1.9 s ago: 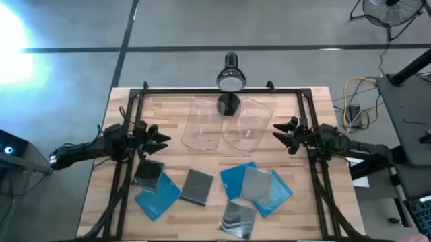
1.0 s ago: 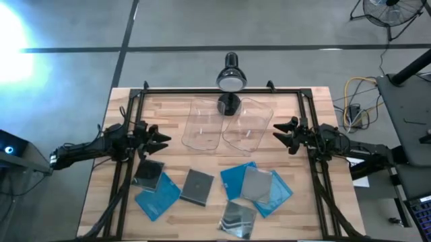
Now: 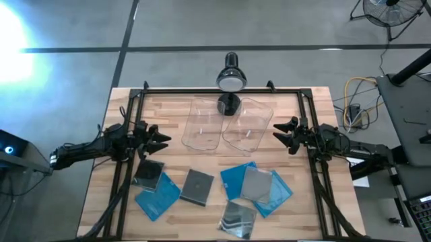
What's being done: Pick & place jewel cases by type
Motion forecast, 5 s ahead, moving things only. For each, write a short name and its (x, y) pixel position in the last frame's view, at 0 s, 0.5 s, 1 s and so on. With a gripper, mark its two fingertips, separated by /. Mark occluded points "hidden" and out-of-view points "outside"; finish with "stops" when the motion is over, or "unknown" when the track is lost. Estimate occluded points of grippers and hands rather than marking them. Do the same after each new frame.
robot's left gripper: (171, 139)/(169, 145) (171, 139)/(169, 145) (171, 139)/(169, 145) (165, 120)/(162, 119) (164, 117)/(162, 116) (164, 117)/(162, 116) (164, 115)/(162, 115) (169, 142)/(171, 143) (160, 153)/(166, 156) (179, 159)/(184, 162) (179, 163)/(183, 166)
robot's right gripper: (273, 133)/(273, 126) (273, 131)/(274, 124) (285, 113)/(282, 112) (269, 111)/(267, 112) (251, 124)/(256, 125) (244, 122)/(250, 120) (248, 140)/(253, 138) (258, 144)/(264, 141) (263, 149)/(270, 145) (273, 161)/(280, 157) (269, 169)/(273, 163)

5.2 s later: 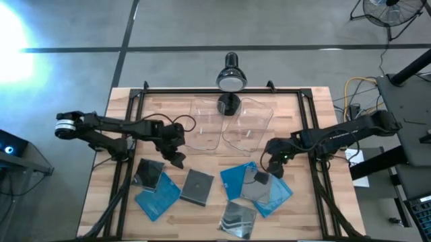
gray jewel case: (256, 185) (256, 185) (257, 186) (257, 186) (257, 185) (258, 184) (258, 182) (263, 184) (266, 183) (258, 161) (249, 134)
glossy blue disc case: (240, 180) (240, 180) (240, 180) (240, 180) (241, 180) (243, 177) (244, 174) (246, 171) stops
robot's left gripper: (179, 164)/(183, 167) (182, 166)/(187, 170) (210, 167)/(213, 171) (215, 175)/(219, 179) (232, 186)/(238, 193) (240, 199)/(247, 206) (241, 189)/(248, 195) (240, 185)/(247, 190) (234, 192)/(241, 198) stops
robot's right gripper: (266, 171)/(268, 164) (265, 174)/(266, 167) (269, 179)/(269, 172) (265, 178)/(265, 171) (264, 179)/(264, 172) (265, 182)/(264, 175) (259, 180)/(258, 173) (267, 184)/(267, 180) (271, 182)/(271, 182) (260, 134)/(260, 134) (253, 132)/(253, 132)

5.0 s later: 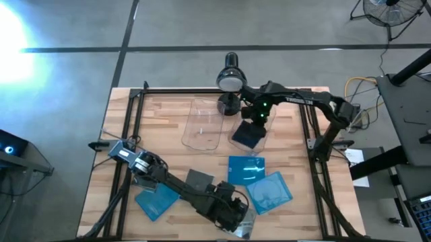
clear plastic tray: (203, 124) (203, 124) (203, 124) (203, 124) (203, 124) (203, 124) (203, 123) (199, 119) (196, 113) (197, 112) (204, 126)
light blue disc case: (269, 193) (269, 193) (269, 193) (269, 193) (269, 193) (267, 194) (258, 187) (222, 148) (196, 110) (195, 108) (208, 130)
robot's left gripper: (231, 192)/(240, 196) (231, 190)/(239, 196) (238, 189)/(244, 197) (243, 188)/(249, 196) (245, 191)/(251, 198) (242, 187)/(248, 195) (222, 172)/(229, 180) (186, 160)/(196, 163) (172, 171)/(181, 175) stops
robot's right gripper: (253, 132)/(253, 132) (261, 125)/(264, 115) (287, 156)/(293, 150) (282, 170)/(288, 165) (276, 188)/(280, 184) (270, 193)/(270, 189) (268, 182)/(268, 181) (226, 132)/(226, 131) (205, 112)/(206, 111) (205, 122)/(205, 120) (216, 136)/(216, 134)

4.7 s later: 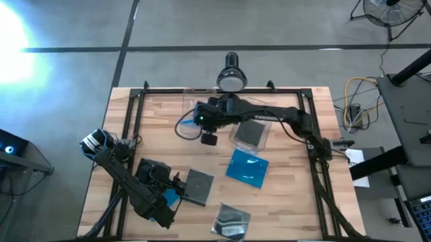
clear plastic tray: (198, 113) (207, 134) (208, 135) (208, 135) (208, 135) (206, 136) (205, 137) (203, 137) (197, 133) (187, 128) (187, 128)
light blue disc case: (197, 116) (215, 140) (212, 137) (211, 134) (210, 132) (203, 133) (201, 138) (203, 142) (199, 140) (191, 134) (191, 134)
robot's left gripper: (169, 168)/(179, 172) (171, 169)/(180, 173) (171, 169)/(180, 173) (171, 169)/(180, 173) (171, 170)/(180, 174) (170, 170)/(179, 174) (170, 170)/(179, 174) (170, 169)/(179, 172) (164, 167)/(173, 171) (157, 163)/(167, 165) (150, 140)/(159, 139)
robot's right gripper: (205, 125)/(205, 124) (217, 137)/(217, 135) (205, 125)/(206, 113) (220, 122)/(224, 110) (231, 121)/(236, 115) (208, 121)/(213, 116) (218, 122)/(222, 115) (230, 159)/(232, 152) (200, 163)/(205, 158) (218, 148)/(221, 142) (239, 136)/(243, 131)

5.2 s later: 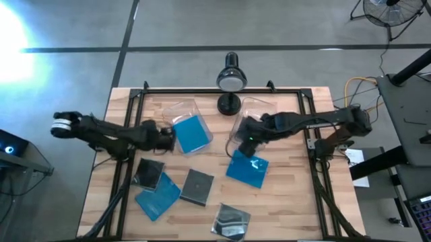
clear plastic tray: (187, 128) (193, 126) (196, 124) stops
light blue disc case: (191, 134) (195, 132) (198, 131) stops
dark gray jewel case: (197, 187) (197, 187) (197, 187) (197, 187) (197, 187) (199, 188) (202, 190) (201, 190) (199, 186) (207, 187) (207, 187)
robot's left gripper: (157, 132)/(165, 130) (169, 113)/(177, 113) (177, 104)/(185, 106) (181, 130)/(188, 132) (184, 177)/(189, 183) (181, 183)/(186, 191) (184, 180)/(189, 187) (188, 184)/(193, 190) (186, 188)/(190, 195) (187, 191)/(190, 198) (191, 194)/(194, 202)
robot's right gripper: (247, 140)/(250, 135) (269, 146)/(273, 142) (257, 147)/(260, 142) (282, 127)/(285, 124) (269, 176)/(272, 173) (248, 186)/(255, 183) (221, 195)/(229, 193) (206, 192)/(214, 190) (202, 185)/(209, 182) (207, 180)/(215, 174) (218, 192)/(227, 188)

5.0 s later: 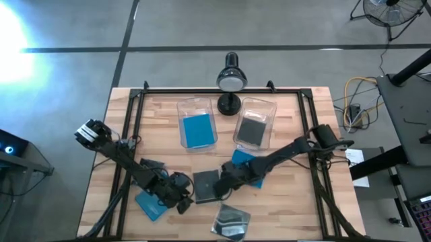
dark gray jewel case: (207, 187) (208, 187) (197, 186) (197, 180) (194, 174) (191, 168) (198, 157) (245, 126) (254, 123) (253, 127) (252, 132)
robot's left gripper: (191, 194)/(194, 202) (197, 196)/(200, 203) (196, 199)/(198, 207) (199, 196)/(201, 204) (198, 197)/(201, 204) (194, 194)/(197, 201) (182, 187)/(186, 193) (184, 181)/(189, 187) (184, 182)/(189, 189) (184, 181)/(189, 188) (194, 192)/(197, 200)
robot's right gripper: (218, 192)/(227, 188) (215, 195)/(223, 191) (206, 192)/(212, 186) (205, 196)/(210, 191) (203, 179)/(205, 177) (200, 166)/(201, 165) (209, 158)/(210, 157) (256, 135)/(257, 136) (247, 141)/(251, 143) (260, 147)/(265, 146) (264, 220)/(265, 218)

